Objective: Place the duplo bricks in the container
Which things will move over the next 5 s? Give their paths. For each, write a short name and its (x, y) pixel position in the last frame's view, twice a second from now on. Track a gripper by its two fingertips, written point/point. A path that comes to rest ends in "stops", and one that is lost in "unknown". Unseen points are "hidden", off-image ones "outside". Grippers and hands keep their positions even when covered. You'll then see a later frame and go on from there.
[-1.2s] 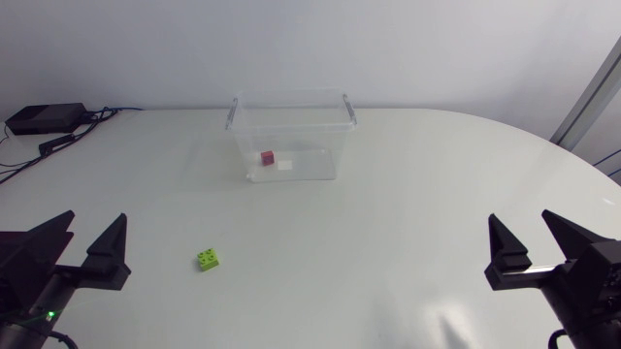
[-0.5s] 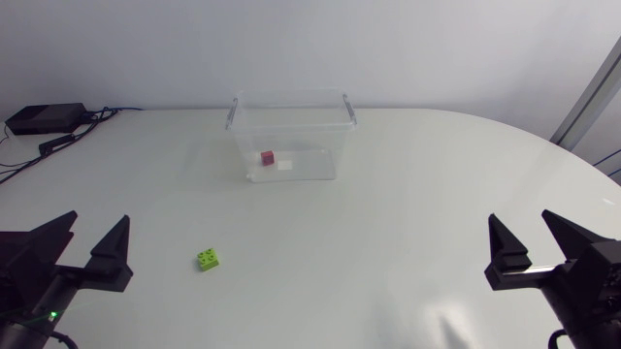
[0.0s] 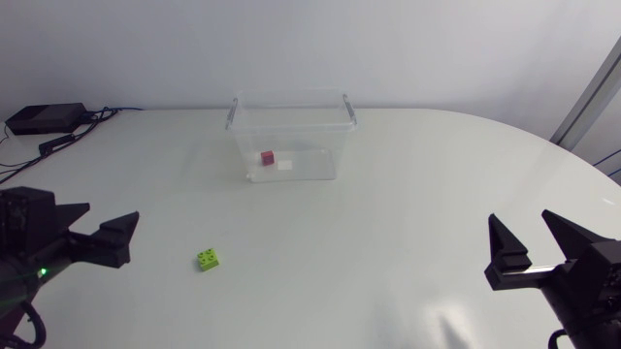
green duplo brick: (208, 259) (208, 259) (208, 259) (208, 259) (208, 259) (209, 259) (216, 216) (225, 169) (244, 142) (261, 166) (256, 173)
robot's left gripper: (94, 210)/(145, 220) (122, 225)/(162, 240) (149, 244)/(174, 274) (178, 250)/(195, 285) (195, 252)/(209, 284) (204, 250)/(215, 274) (203, 253)/(208, 263) (226, 162)/(234, 173) (240, 116)/(250, 123) (221, 91)/(250, 110) (183, 82)/(223, 102)

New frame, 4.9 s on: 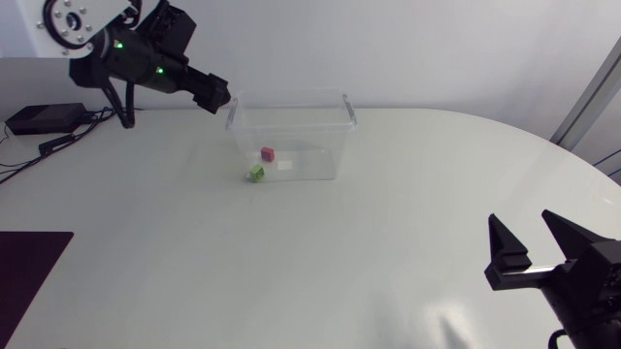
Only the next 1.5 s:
robot's left gripper: (194, 85)/(231, 105) (115, 108)/(166, 129) (82, 161)/(140, 181) (80, 200)/(136, 210)

